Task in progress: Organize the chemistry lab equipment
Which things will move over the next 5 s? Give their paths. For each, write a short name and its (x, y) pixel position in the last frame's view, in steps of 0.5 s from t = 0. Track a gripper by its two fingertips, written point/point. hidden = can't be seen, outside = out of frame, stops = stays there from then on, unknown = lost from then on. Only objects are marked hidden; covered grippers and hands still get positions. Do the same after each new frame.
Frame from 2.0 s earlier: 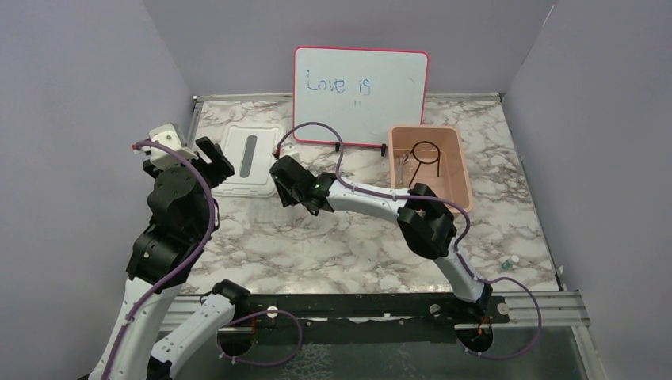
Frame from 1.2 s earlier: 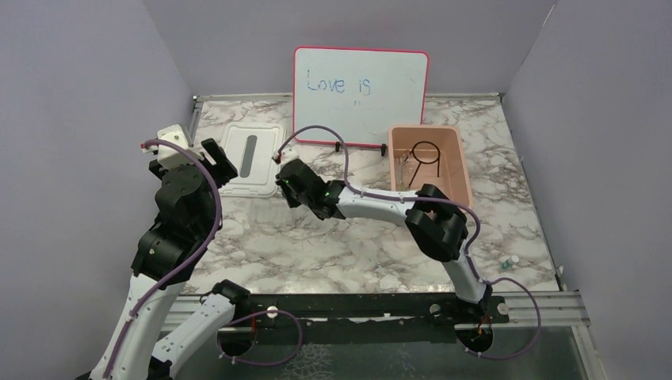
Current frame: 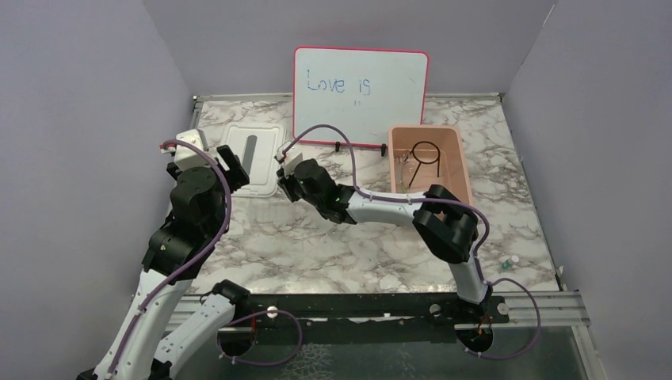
robot's left gripper: (207, 165)/(236, 156) (212, 168)/(241, 159) (213, 168)/(241, 159) (213, 168)/(241, 159) (215, 168)/(244, 159) (247, 187)/(274, 183) (259, 204)/(284, 199) (260, 204)/(284, 200) (260, 204)/(284, 200) (262, 204)/(286, 200) (286, 195)/(309, 190)
robot's right gripper: (279, 182)/(282, 180) (285, 194)/(288, 192) (286, 194)/(289, 192) (283, 196)/(289, 191) (282, 188)/(298, 179) (316, 188)/(325, 185) (311, 190)/(317, 188) (314, 197)/(321, 195) (310, 198)/(315, 196) (324, 201)/(326, 200) (318, 199)/(319, 197)

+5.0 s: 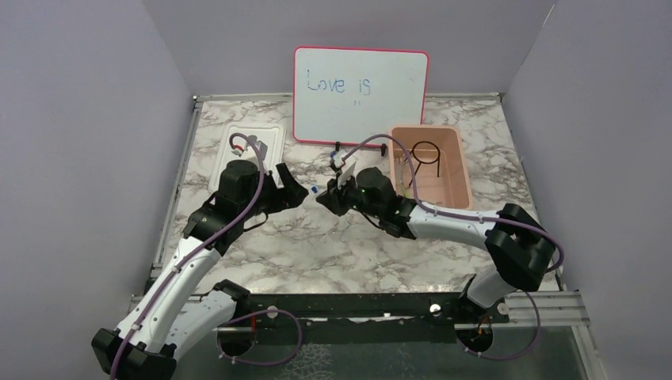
robot's left gripper: (284, 196)/(307, 191) (303, 194)/(314, 191) (308, 195)/(311, 195) (279, 195)/(282, 195) (277, 201)/(280, 200) (282, 198)/(285, 197) (284, 195)/(287, 194) (284, 197)/(289, 196) (280, 200)/(293, 198) (272, 186)/(297, 180) (262, 179)/(289, 175)
robot's right gripper: (318, 197)/(320, 195) (309, 202)/(310, 200) (308, 204)/(310, 200) (310, 196)/(319, 189) (329, 191)/(336, 189) (327, 192)/(334, 189) (326, 193)/(333, 191) (325, 195)/(332, 192) (325, 195)/(332, 192) (311, 169)/(324, 166) (329, 156)/(345, 155)

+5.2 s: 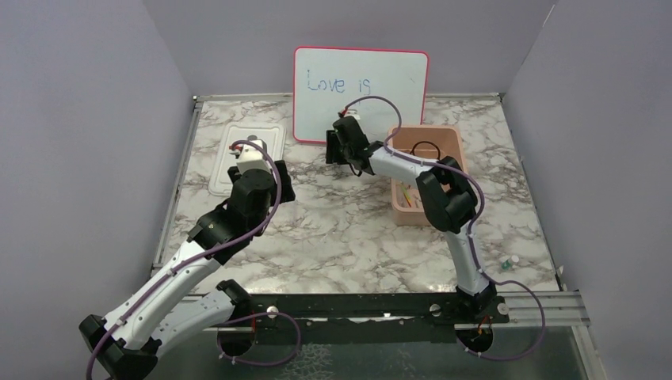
blue-capped test tube: hidden hidden (339, 166) (339, 167) (339, 170) (342, 171) (336, 179) (330, 187) (329, 189) hidden (289, 196)
robot's left gripper: (261, 180)/(288, 177) (261, 181)/(289, 179) (261, 182)/(288, 180) (260, 183)/(287, 181) (260, 183)/(287, 181) (269, 186)/(296, 184) (302, 177)/(325, 174) (323, 181)/(329, 180) (326, 181)/(328, 181) (287, 183)/(289, 183) (281, 206)/(284, 206)
robot's right gripper: (328, 156)/(344, 155) (328, 158)/(344, 158) (325, 159)/(340, 157) (330, 171)/(345, 164) (338, 173)/(340, 171) (342, 176)/(343, 176) (334, 181)/(334, 181) (331, 188)/(331, 188) (331, 191)/(331, 191) (329, 189)/(334, 177) (324, 188)/(332, 184)

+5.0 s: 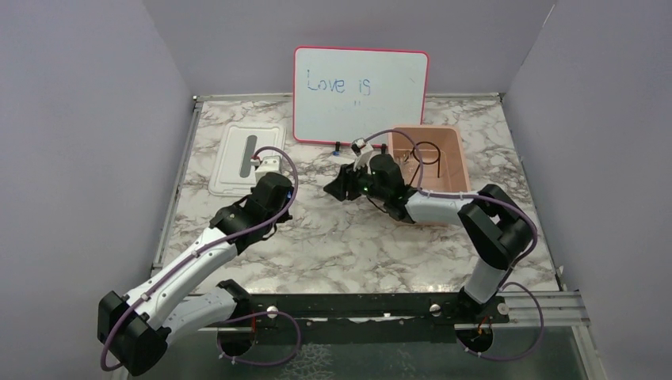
robot's left gripper: (282, 206)/(284, 206) (282, 203)/(284, 203) (283, 199)/(286, 199) (283, 201)/(286, 200) (281, 203)/(292, 200) (279, 200)/(294, 197) (283, 202)/(298, 199) (284, 200)/(298, 197) (285, 199)/(295, 197) (284, 201)/(287, 200) (282, 205)/(284, 204)

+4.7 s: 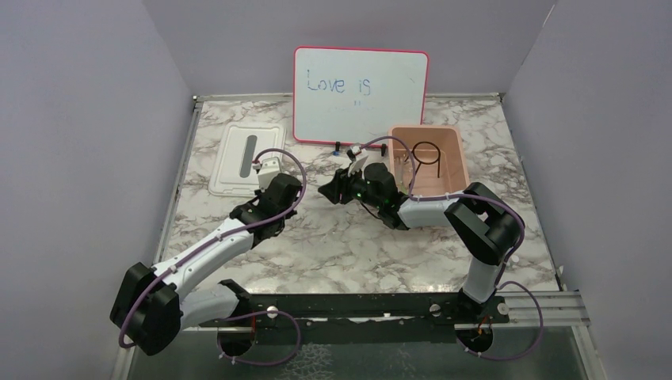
robot's left gripper: (282, 204)/(285, 203) (281, 205)/(284, 205) (278, 206)/(284, 204) (281, 205)/(286, 204) (278, 200)/(288, 198) (267, 187)/(286, 183) (278, 189)/(298, 187) (285, 191)/(305, 190) (286, 191)/(305, 190) (286, 191)/(306, 190) (301, 182)/(322, 177)
robot's right gripper: (319, 189)/(326, 185) (319, 189)/(326, 185) (319, 189)/(326, 185) (319, 189)/(326, 185) (318, 188)/(325, 185) (315, 143)/(331, 136) (337, 161)/(350, 151) (334, 163)/(345, 154) (335, 165)/(340, 159) (340, 169)/(340, 168) (337, 163)/(338, 162)

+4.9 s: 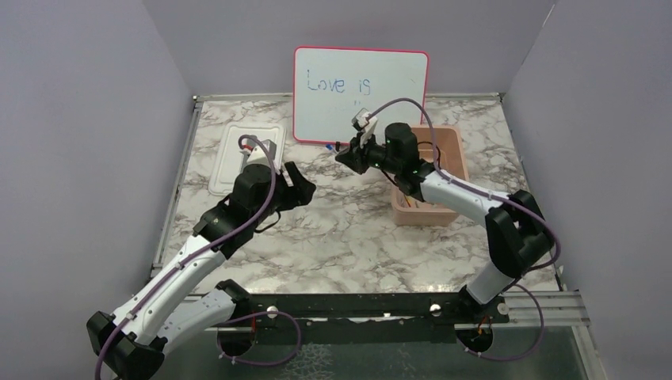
blue-capped test tube: (337, 153) (339, 174) (338, 174) (335, 175) hidden (291, 198) (290, 198) hidden hidden hidden hidden
robot's left gripper: (293, 190)/(314, 185) (324, 175)/(340, 169) (329, 174)/(336, 171) (330, 174)/(335, 172) (323, 176)/(325, 176) (290, 199)/(293, 199) (279, 207)/(282, 206) (281, 208)/(283, 208) (280, 204)/(283, 203) (281, 205)/(284, 205) (280, 208)/(287, 207)
robot's right gripper: (337, 157)/(338, 156) (339, 176)/(340, 175) (340, 179)/(341, 178) (340, 184)/(341, 182) (338, 188)/(342, 174) (327, 189)/(334, 183) (315, 189)/(323, 184) stops

